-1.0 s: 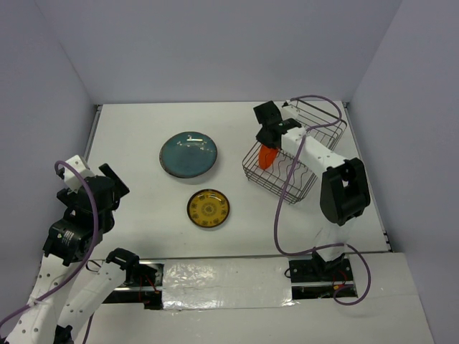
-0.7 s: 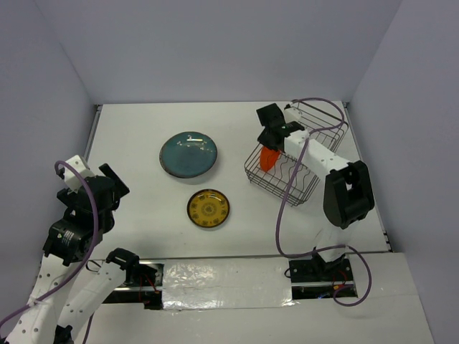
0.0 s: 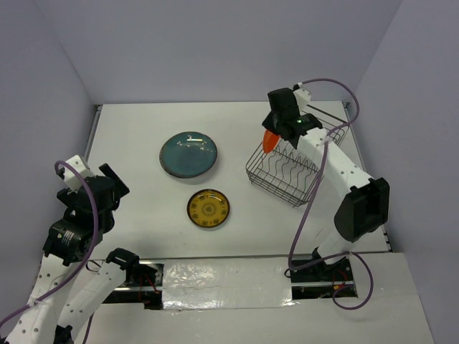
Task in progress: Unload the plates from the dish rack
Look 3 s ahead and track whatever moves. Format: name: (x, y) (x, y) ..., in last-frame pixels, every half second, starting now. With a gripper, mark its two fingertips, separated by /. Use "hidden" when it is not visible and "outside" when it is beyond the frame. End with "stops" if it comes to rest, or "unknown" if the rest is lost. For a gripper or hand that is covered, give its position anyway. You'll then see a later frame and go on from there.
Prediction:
orange plate: (272, 138) (224, 123) hidden hidden (209, 207) stops
robot's left gripper: (89, 195)/(115, 179) (88, 196)/(114, 179) (81, 200)/(107, 182) (81, 200)/(107, 182) (81, 200)/(107, 182) (87, 196)/(114, 180) (83, 193)/(109, 176)
robot's right gripper: (270, 123)/(270, 123) (217, 108)/(217, 108) (208, 198)/(208, 198) (200, 214)/(200, 213) (191, 226)/(204, 204) (222, 192)/(246, 178) (299, 162)/(327, 165)

